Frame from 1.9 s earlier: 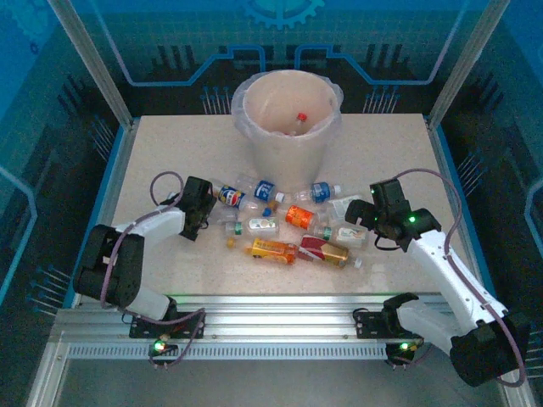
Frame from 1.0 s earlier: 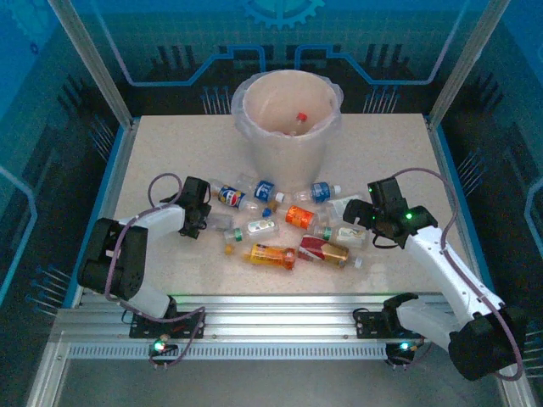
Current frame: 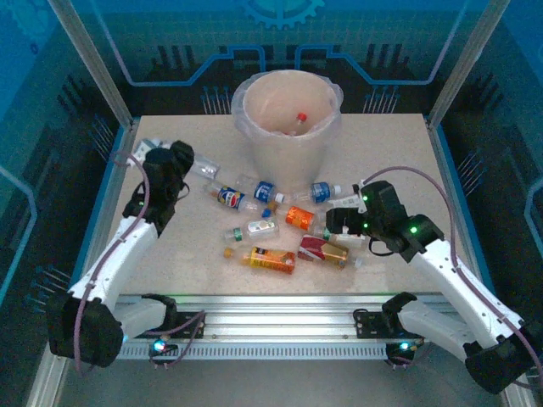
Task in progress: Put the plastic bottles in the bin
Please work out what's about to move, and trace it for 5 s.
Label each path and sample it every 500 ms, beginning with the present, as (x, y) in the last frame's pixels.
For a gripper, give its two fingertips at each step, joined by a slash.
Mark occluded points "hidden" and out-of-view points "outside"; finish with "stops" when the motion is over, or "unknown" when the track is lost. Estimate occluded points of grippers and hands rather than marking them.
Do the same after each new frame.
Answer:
clear bottle with white cap: (187, 159) (249, 81) (286, 89) (307, 104) (303, 124) (299, 137) stops
robot's left gripper: (175, 159)/(182, 146) (237, 71)/(250, 68) (294, 69)/(307, 70) (302, 90)/(318, 92) (298, 86)/(324, 91) (262, 65)/(294, 69) (184, 124)/(218, 117) (148, 170)/(178, 153) (135, 178)/(165, 159) (126, 181)/(155, 159) (125, 182)/(154, 161)
robot's right gripper: (332, 217)/(363, 216) (322, 219)/(353, 214) (323, 217)/(354, 212) (324, 215)/(356, 211) (321, 212)/(353, 207) (298, 227)/(327, 210) (268, 256)/(286, 227) (259, 266)/(271, 240) (255, 269)/(263, 244) (256, 269)/(260, 252) (252, 262)/(256, 249)

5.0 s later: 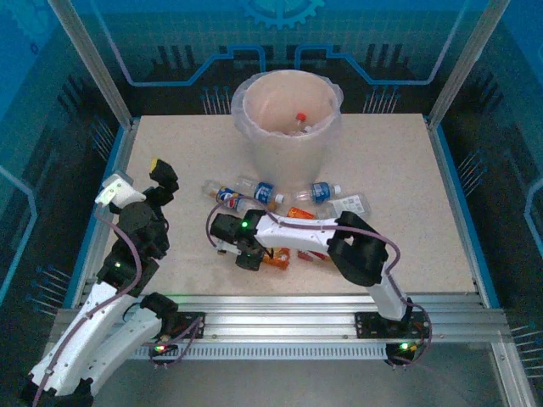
orange juice bottle with yellow cap: (256, 254) (268, 214) (276, 151) (281, 87) (275, 96) hidden hidden hidden hidden hidden hidden
robot's left gripper: (125, 182)/(154, 161) (126, 183)/(154, 161) (137, 180)/(167, 161) (149, 177)/(180, 161) (162, 177)/(191, 162) (167, 174)/(197, 160) (166, 175)/(195, 159) (170, 185)/(196, 167) (190, 196)/(212, 178) (207, 198)/(226, 178) (213, 203)/(229, 184)
robot's right gripper: (252, 263)/(256, 249) (252, 237)/(259, 224) (265, 149)/(277, 138) (264, 79)/(278, 72) (260, 96)/(272, 92) (255, 103)/(274, 96) (251, 106)/(279, 96) (269, 98)/(301, 89) (312, 147)/(346, 142) (336, 181)/(371, 180) (344, 185)/(379, 186)

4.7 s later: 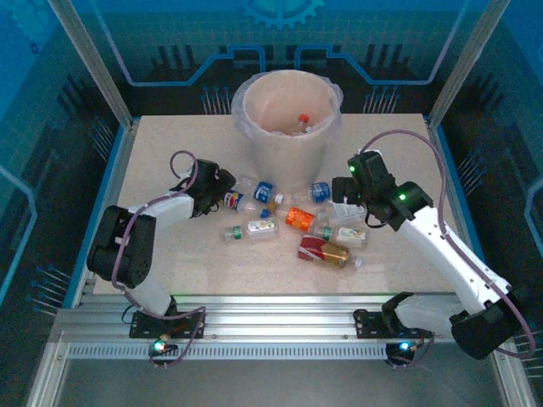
Pepsi bottle with blue cap: (235, 199) (235, 199) (235, 199) (237, 198) (233, 187) (222, 174) (216, 137) (242, 80) (265, 62) (283, 73) (296, 87)
robot's left gripper: (210, 200)/(227, 181) (215, 204)/(229, 185) (216, 203)/(227, 186) (222, 196)/(229, 183) (217, 183)/(224, 170) (195, 166)/(203, 154) (194, 123)/(209, 116) (220, 61)/(238, 58) (246, 37)/(264, 36) (269, 55)/(287, 57) (285, 68)/(302, 70)
robot's right gripper: (342, 186)/(377, 186) (344, 187)/(379, 187) (345, 188)/(380, 188) (345, 188)/(380, 189) (345, 188)/(380, 189) (346, 188)/(381, 189) (349, 190)/(384, 192) (354, 191)/(389, 195) (355, 192)/(390, 196) stops

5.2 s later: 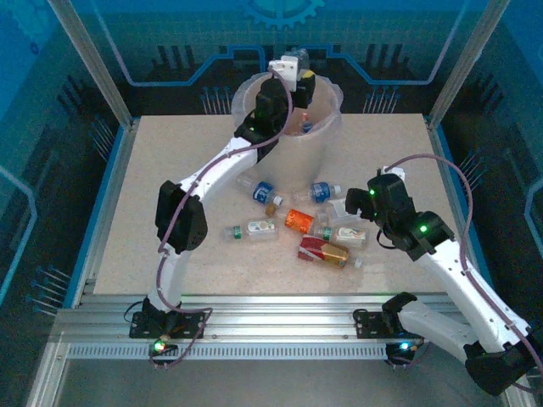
Pepsi bottle with blue cap: (301, 92) (305, 113) (308, 116) (311, 120) stops
robot's left gripper: (290, 71)/(307, 73) (285, 84)/(312, 86) (279, 85)/(311, 88) (262, 67)/(297, 68) (239, 115)/(274, 125) (234, 182)/(260, 202) (246, 207)/(263, 231) (252, 215)/(266, 240) (254, 217)/(267, 241) (253, 225)/(262, 242) (252, 222)/(261, 237)

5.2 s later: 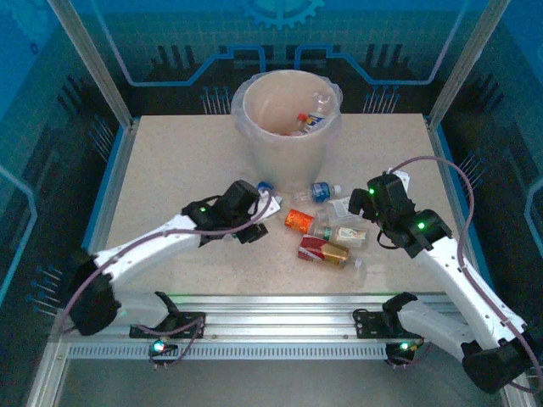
small clear bottle with green neck band: (249, 220) (255, 191) (261, 100) (283, 75) (290, 94) (296, 105) (291, 129) (288, 137) stops
robot's left gripper: (253, 212)/(262, 228) (256, 180)/(269, 196) (259, 93)/(278, 105) (275, 70)/(294, 77) (283, 86)/(300, 89) (288, 99)/(304, 98) (282, 96)/(310, 92) (274, 91)/(303, 88) (242, 110)/(272, 108) (209, 167)/(235, 153) (218, 197)/(237, 177)
robot's right gripper: (360, 197)/(394, 206) (360, 198)/(394, 207) (363, 198)/(397, 207) (364, 199)/(398, 209) (364, 200)/(398, 210) (365, 201)/(399, 211) (365, 201)/(399, 211) (369, 200)/(402, 211) (373, 200)/(406, 214) (369, 202)/(401, 215) (364, 204)/(397, 216)

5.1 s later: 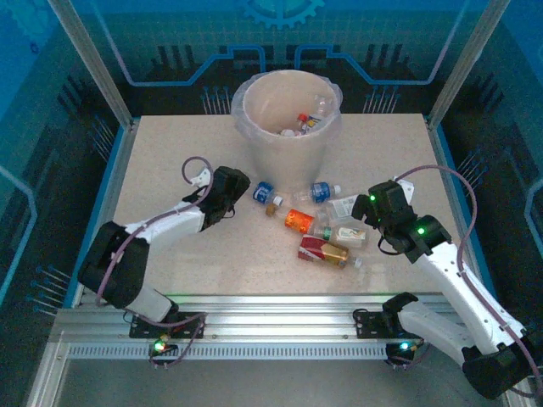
blue-label water bottle: (259, 190) (259, 190) (258, 189) (258, 189) (252, 186) (224, 175) (198, 151) (211, 110) (251, 101) (291, 92) (296, 102)
robot's left gripper: (221, 201)/(239, 179) (236, 197)/(249, 176) (241, 195)/(252, 176) (244, 193)/(252, 179) (240, 191)/(246, 178) (208, 178)/(213, 165) (174, 154)/(186, 144) (193, 95)/(207, 89) (252, 61)/(269, 61) (280, 77)/(294, 77) (288, 92)/(301, 91)

